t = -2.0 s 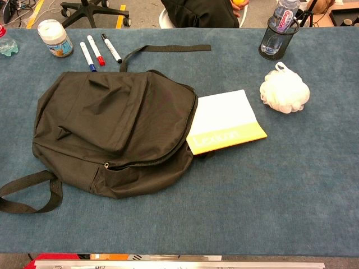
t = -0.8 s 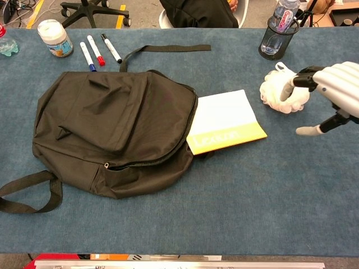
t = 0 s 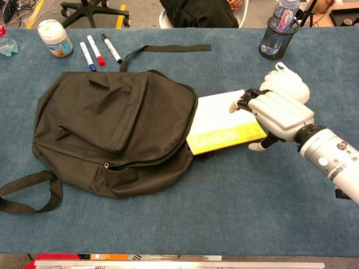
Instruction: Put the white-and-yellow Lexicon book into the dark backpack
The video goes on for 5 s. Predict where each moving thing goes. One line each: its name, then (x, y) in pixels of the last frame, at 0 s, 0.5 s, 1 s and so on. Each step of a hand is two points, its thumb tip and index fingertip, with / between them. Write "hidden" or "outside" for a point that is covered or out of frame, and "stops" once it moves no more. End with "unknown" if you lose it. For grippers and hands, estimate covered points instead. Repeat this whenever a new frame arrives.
white-and-yellow Lexicon book: (222, 122) (222, 122) (221, 119) (218, 108) (220, 104) (227, 91) (251, 62) (273, 38) stops
pale pink bath pouf: (284, 90) (284, 90) (284, 90) (284, 90) (284, 90) (284, 90) (292, 91) (285, 89) stops
left robot hand: outside outside outside outside outside outside outside (45, 134)/(70, 101) (87, 152)/(118, 114) (121, 167)/(156, 126) (142, 171)/(176, 130)
right robot hand: (250, 146)/(231, 111) (243, 148)/(225, 115) (235, 142)/(219, 112) (229, 123)/(220, 109) (233, 118)/(229, 108) (237, 102)/(238, 95) (271, 73)/(273, 66) (296, 47)/(299, 39) stops

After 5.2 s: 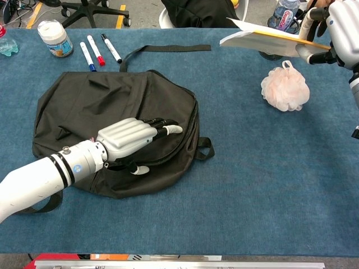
white-and-yellow Lexicon book: (275, 39) (273, 35) (272, 37) (265, 45) (265, 59) (260, 84) (245, 105) (226, 108) (206, 103) (187, 100) (173, 93)
dark backpack: (115, 132) (115, 132) (118, 129) (127, 120) (140, 117) (144, 118) (143, 114) (142, 108) (140, 104) (138, 99) (137, 99)
left robot hand: (148, 169)/(181, 130) (153, 154)/(179, 113) (150, 120)/(155, 92) (147, 86)/(144, 59) (156, 73)/(151, 42) (160, 69)/(156, 39) (153, 63)/(148, 33) (147, 56)/(141, 26) (142, 50)/(136, 20) (133, 44)/(123, 12) (129, 43)/(116, 12)
right robot hand: (297, 47)/(302, 39) (296, 44)/(300, 36) (296, 43)/(301, 35) (291, 51)/(295, 42) (291, 66)/(295, 56) (287, 89)/(290, 79) (270, 111)/(272, 102) (250, 114)/(250, 106) (228, 106)/(227, 99) (208, 102)/(207, 94) (187, 95)/(187, 86)

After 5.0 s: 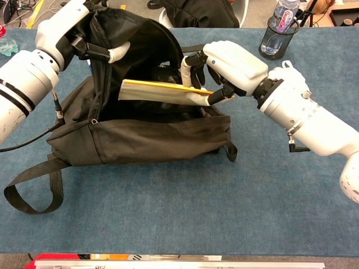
white-and-yellow Lexicon book: (173, 93) (167, 96) (164, 101) (160, 105) (154, 102) (150, 105) (158, 110) (160, 111) (162, 116) (163, 132) (164, 144)
dark backpack: (137, 99) (136, 100) (136, 100) (136, 100) (135, 100) (135, 99) (135, 100) (133, 101) (135, 112) (137, 128) (138, 137)
left robot hand: (129, 43)/(116, 12) (123, 49)/(112, 17) (123, 49)/(112, 17) (120, 47)/(110, 15) (122, 48)/(111, 16) (120, 47)/(108, 15) (118, 48)/(108, 16) (113, 51)/(100, 18) (120, 69)/(108, 38) (131, 101)/(128, 76) (140, 128)/(150, 95)
right robot hand: (187, 95)/(187, 86) (178, 99)/(177, 90) (175, 109)/(174, 101) (169, 116)/(169, 109) (162, 111)/(161, 103) (159, 114)/(158, 106) (170, 114)/(148, 93) (193, 114)/(162, 84) (211, 116)/(203, 109) (242, 104)/(238, 103) (264, 91)/(261, 90)

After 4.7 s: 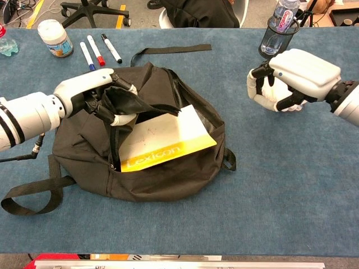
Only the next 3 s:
white-and-yellow Lexicon book: (164, 140) (164, 147) stops
left robot hand: (135, 115)/(136, 93) (144, 137)/(160, 96) (142, 143)/(165, 92) (123, 122)/(143, 69) (75, 88)/(80, 34) (31, 81)/(25, 26) outside
right robot hand: (255, 98)/(251, 97) (271, 86)/(267, 85) (280, 75)/(277, 74) (296, 69)/(293, 68) (320, 64)/(316, 62) outside outside

